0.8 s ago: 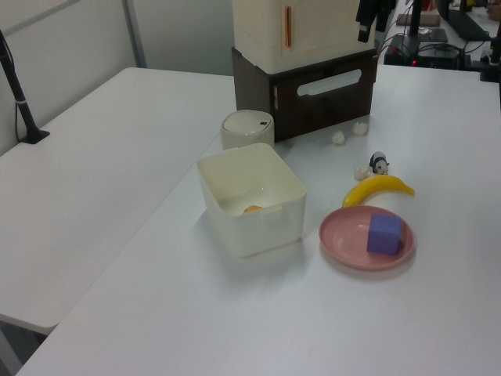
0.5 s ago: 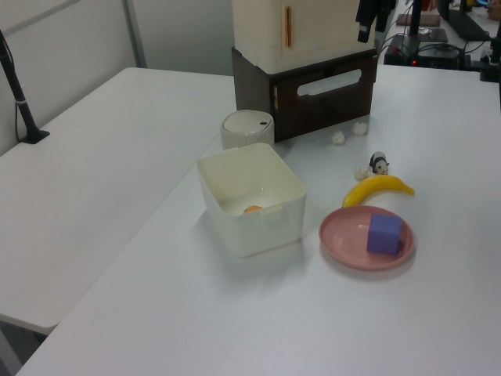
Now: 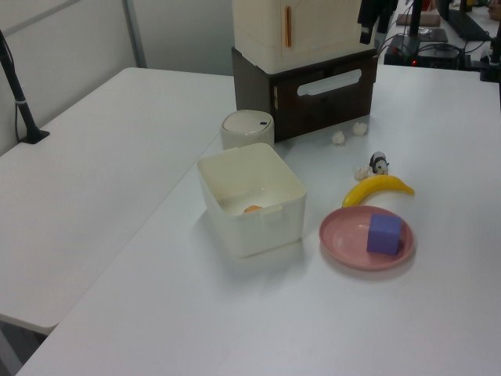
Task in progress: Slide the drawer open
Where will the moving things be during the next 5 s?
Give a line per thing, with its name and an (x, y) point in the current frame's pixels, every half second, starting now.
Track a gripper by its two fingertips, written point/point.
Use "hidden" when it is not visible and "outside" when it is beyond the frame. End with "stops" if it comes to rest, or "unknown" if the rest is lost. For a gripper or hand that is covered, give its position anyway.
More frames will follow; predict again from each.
gripper: (381, 31)/(365, 41) (380, 31)/(364, 41) (383, 33)/(370, 43) (384, 32)/(385, 45) (380, 35)/(392, 50) (364, 52)/(383, 67) (344, 64)/(363, 82) (342, 70)/(360, 88) (345, 77)/(362, 94) (347, 86)/(365, 102) (352, 90)/(370, 105)

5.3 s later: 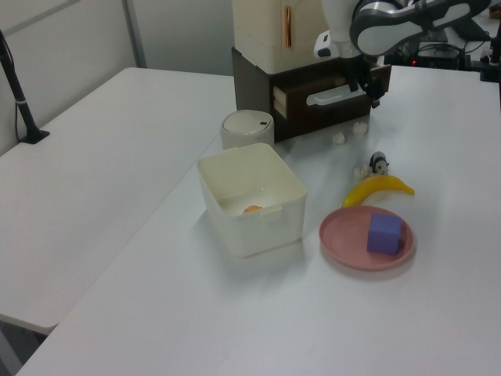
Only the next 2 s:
gripper: (355, 91)/(375, 105) (359, 90)/(380, 103) (376, 57)/(391, 70) (391, 35)/(385, 47) (400, 24)/(382, 34)

